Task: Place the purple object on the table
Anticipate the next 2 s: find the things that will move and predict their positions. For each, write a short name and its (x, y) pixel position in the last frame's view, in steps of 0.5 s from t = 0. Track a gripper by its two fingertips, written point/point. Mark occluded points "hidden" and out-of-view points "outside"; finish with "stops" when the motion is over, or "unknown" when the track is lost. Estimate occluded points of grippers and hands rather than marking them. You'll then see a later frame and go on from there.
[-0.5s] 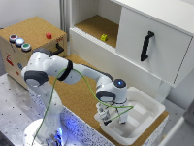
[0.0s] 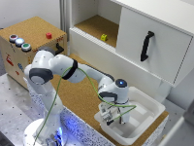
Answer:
gripper: (124, 120)/(120, 110) (124, 122)/(120, 112) (125, 122)/(121, 113) (126, 116)/(124, 112) (127, 99)/(124, 96)

